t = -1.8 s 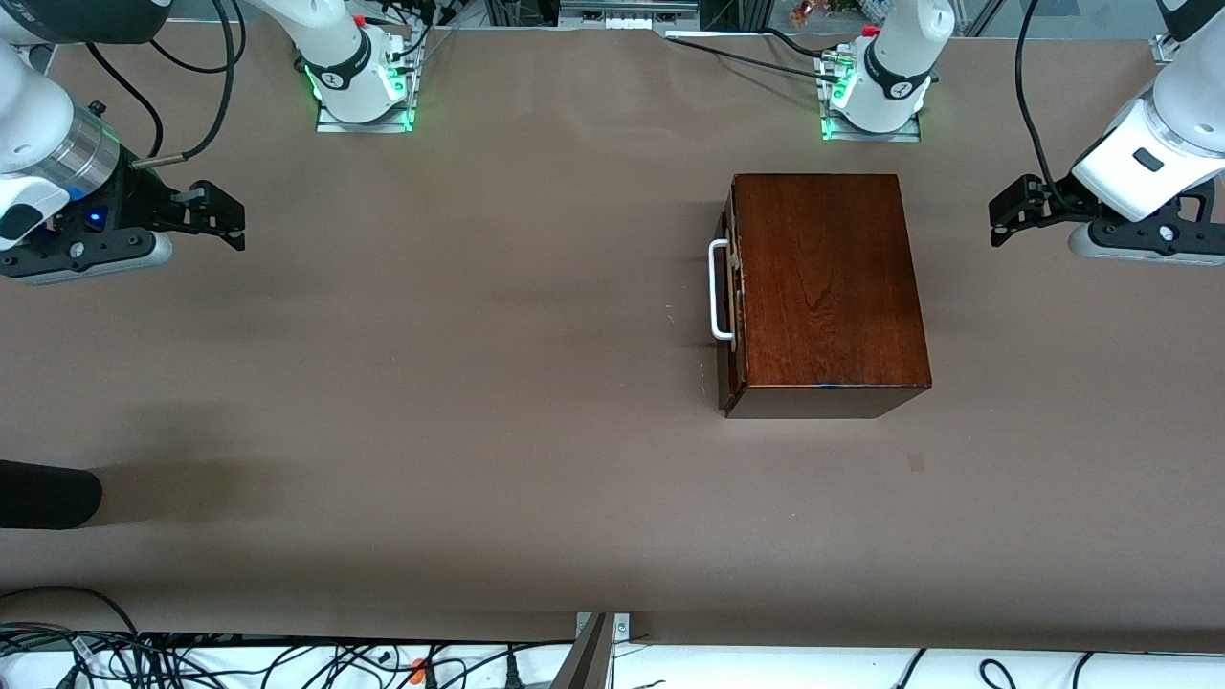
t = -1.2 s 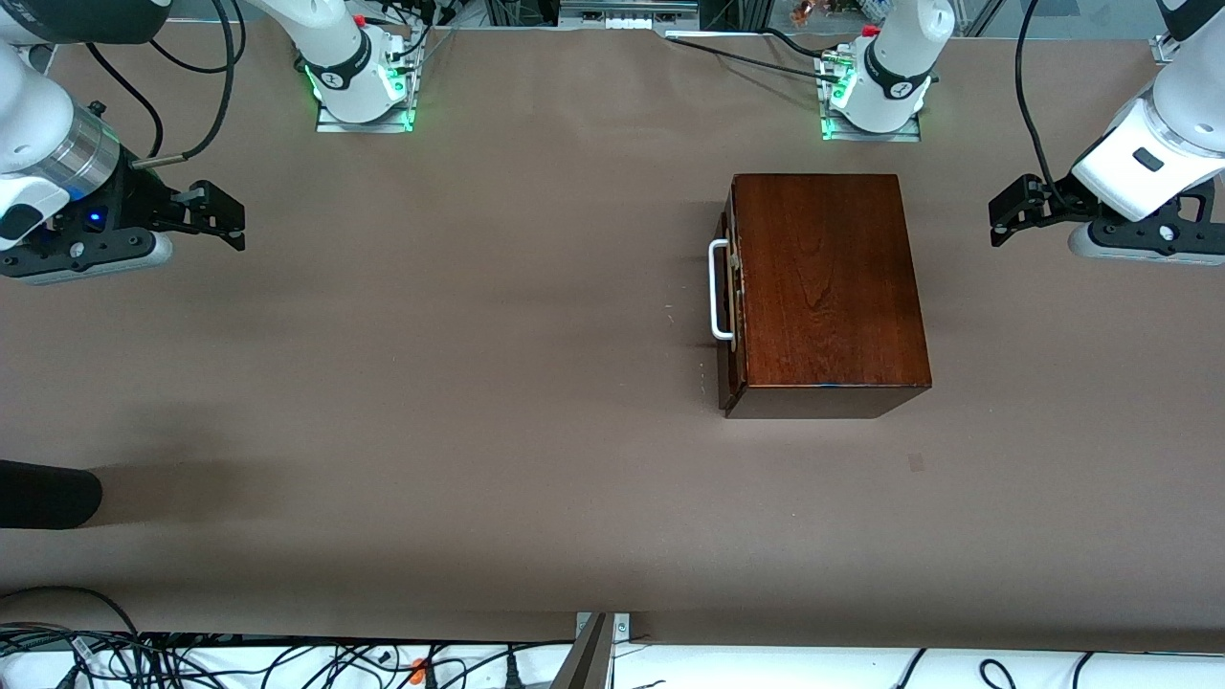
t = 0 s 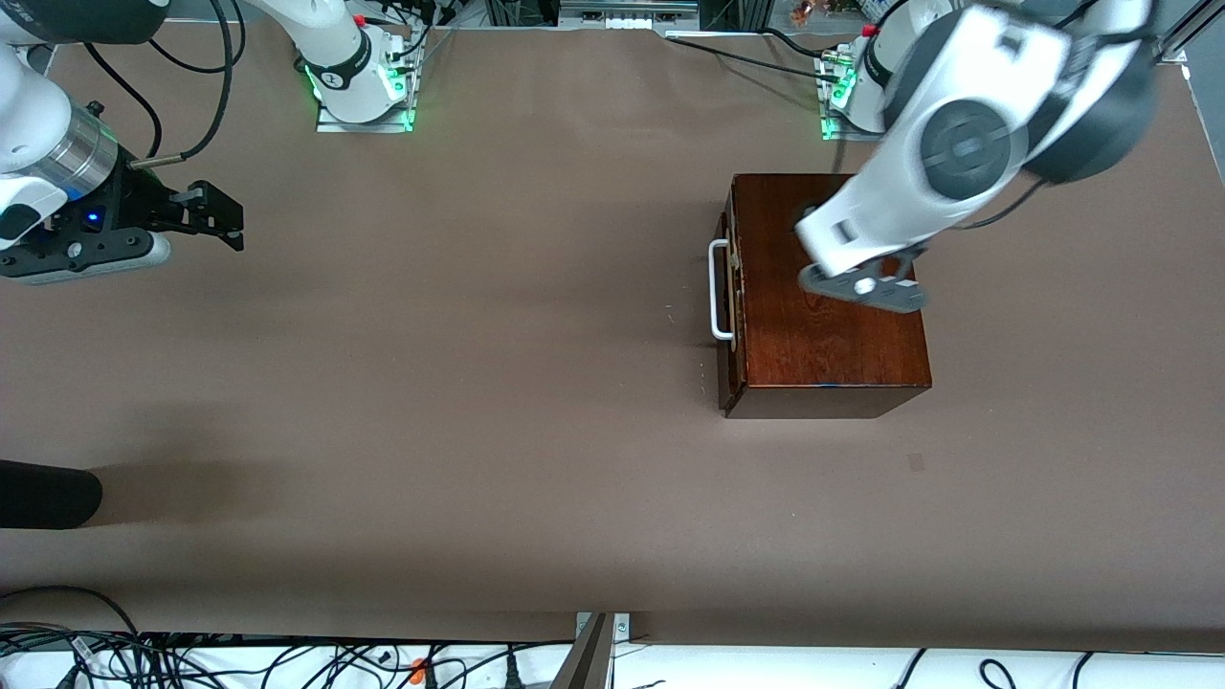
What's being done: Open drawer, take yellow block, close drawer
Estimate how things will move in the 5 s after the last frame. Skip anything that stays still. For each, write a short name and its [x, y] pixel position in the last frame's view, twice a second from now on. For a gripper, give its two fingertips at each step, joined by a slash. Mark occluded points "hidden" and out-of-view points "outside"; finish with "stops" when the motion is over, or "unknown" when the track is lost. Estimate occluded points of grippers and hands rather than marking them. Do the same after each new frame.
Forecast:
wooden drawer with white handle: [800, 293] [800, 293] [800, 293] [800, 293] [800, 293] [800, 293] [800, 293] [783, 293] [765, 293] [748, 293] [738, 293]
yellow block: hidden hidden hidden hidden hidden hidden hidden hidden [725, 260] [709, 260] [697, 260]
robot's left gripper: [805, 236]/[871, 251] [701, 277]/[763, 286] [674, 280]/[732, 283] [669, 285]/[724, 285] [672, 290]/[725, 290] [670, 295]/[723, 294] [664, 296]/[716, 294] [645, 294]/[697, 291] [623, 287]/[675, 286] [608, 282]/[660, 282] [596, 282]/[650, 282]

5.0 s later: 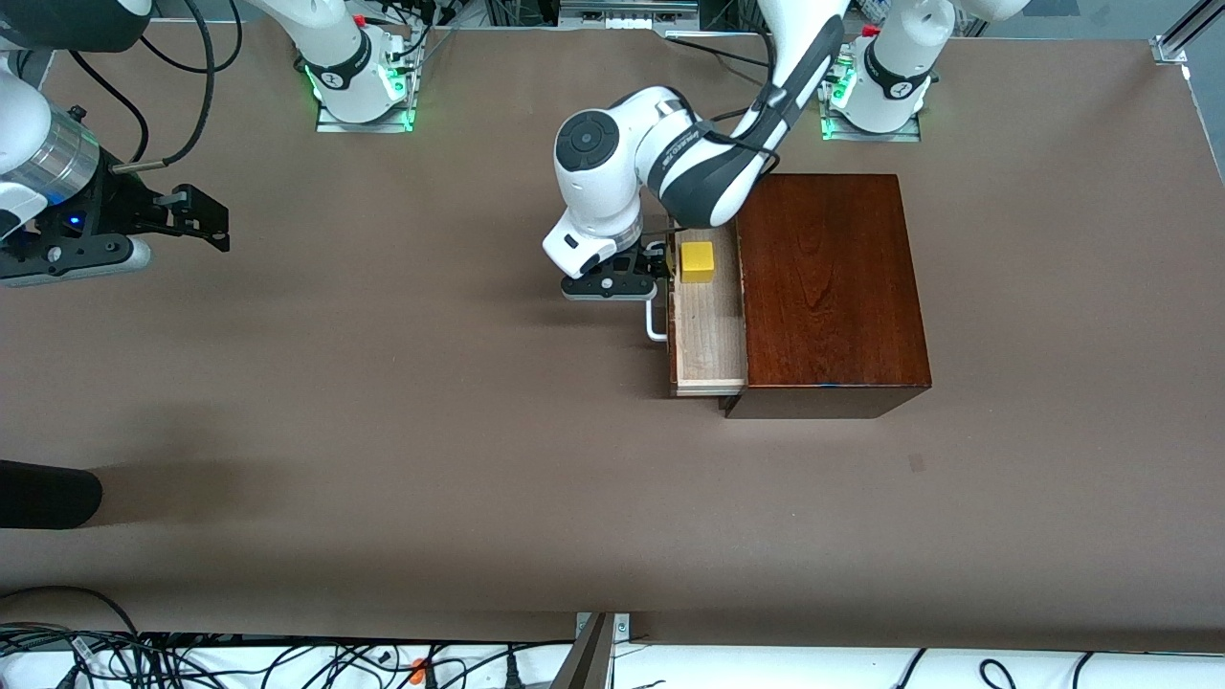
robot's left gripper: [597, 282]/[651, 282] [673, 254]/[738, 262] [847, 269]/[925, 273] [935, 272]/[1017, 270] [977, 288]/[1055, 286] [986, 257]/[1064, 258] stops
robot's right gripper: [144, 255]/[223, 245] [144, 255]/[222, 245] [146, 255]/[225, 245] [161, 242]/[239, 229] [247, 253]/[318, 226] [477, 218]/[523, 173] [645, 244]/[659, 193] [681, 261]/[680, 211] [688, 272]/[685, 224] [703, 278]/[700, 231] [701, 289]/[699, 246]

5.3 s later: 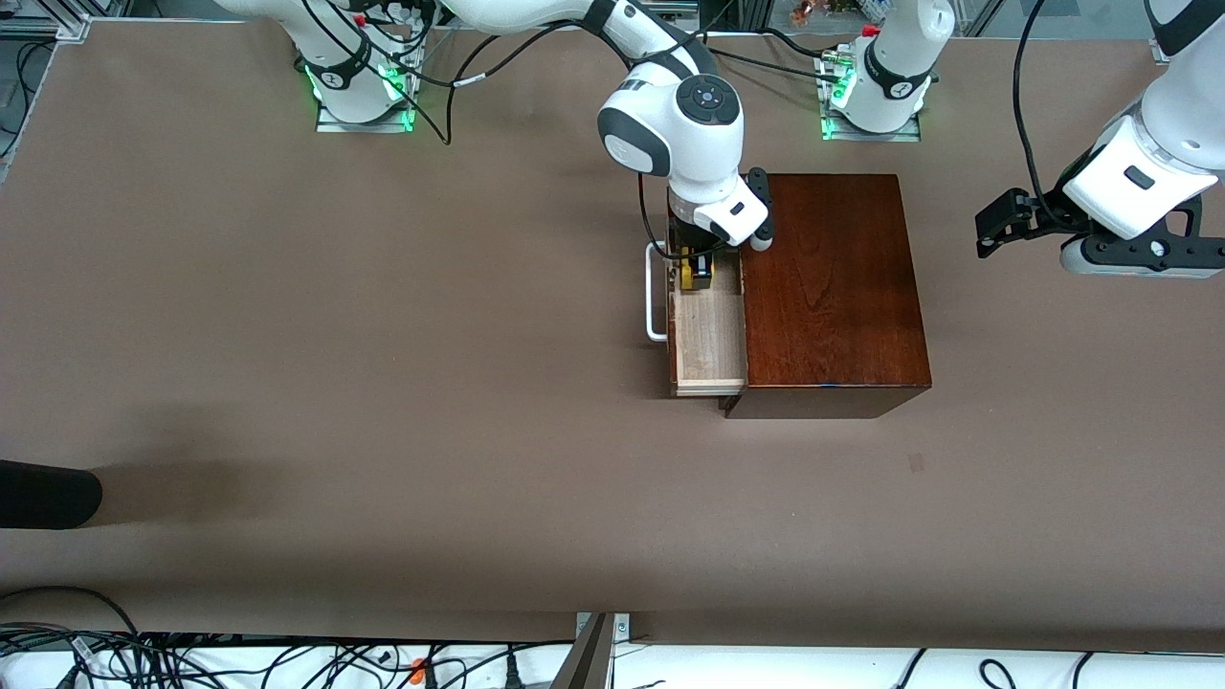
wooden drawer with white handle: [737, 293] [737, 293] [737, 293] [737, 293] [737, 293] [737, 293] [737, 293] [739, 293] [750, 293] [770, 293] [790, 293]
yellow block: [697, 268] [691, 262] [651, 263] [425, 358] [326, 379] [301, 351] [333, 330] [367, 325] stops
robot's left gripper: [982, 250]/[1061, 253] [982, 249]/[1061, 253] [970, 235]/[1048, 240] [870, 208]/[927, 245] [738, 219]/[761, 280] [656, 239]/[654, 296] [634, 256]/[624, 306] [639, 259]/[628, 308] [654, 257]/[645, 307] [690, 267]/[684, 319] [705, 268]/[700, 321]
robot's right gripper: [699, 287]/[698, 258] [699, 278]/[700, 250] [644, 278]/[653, 246] [413, 383]/[440, 353] [302, 394]/[333, 374] [287, 356]/[317, 343] [323, 331]/[352, 325] [354, 328]/[383, 325] [346, 335]/[388, 331] [286, 332]/[341, 326] [218, 287]/[284, 278]

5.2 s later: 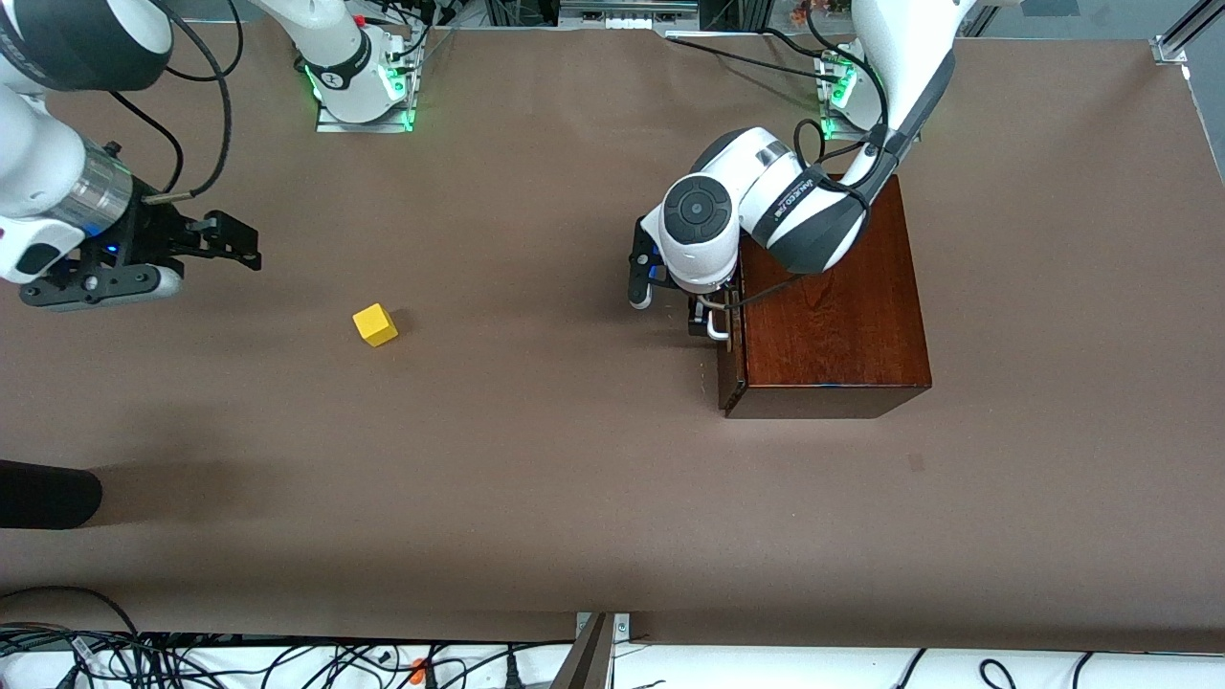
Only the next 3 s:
robot's left gripper: [706, 268]/[701, 321] [710, 268]/[705, 321] [708, 264]/[703, 318] [725, 217]/[746, 276] [885, 229]/[939, 280] [999, 245]/[1079, 267] [1024, 256]/[1105, 260]
robot's right gripper: [184, 272]/[255, 264] [162, 265]/[234, 259] [146, 253]/[221, 247] stops

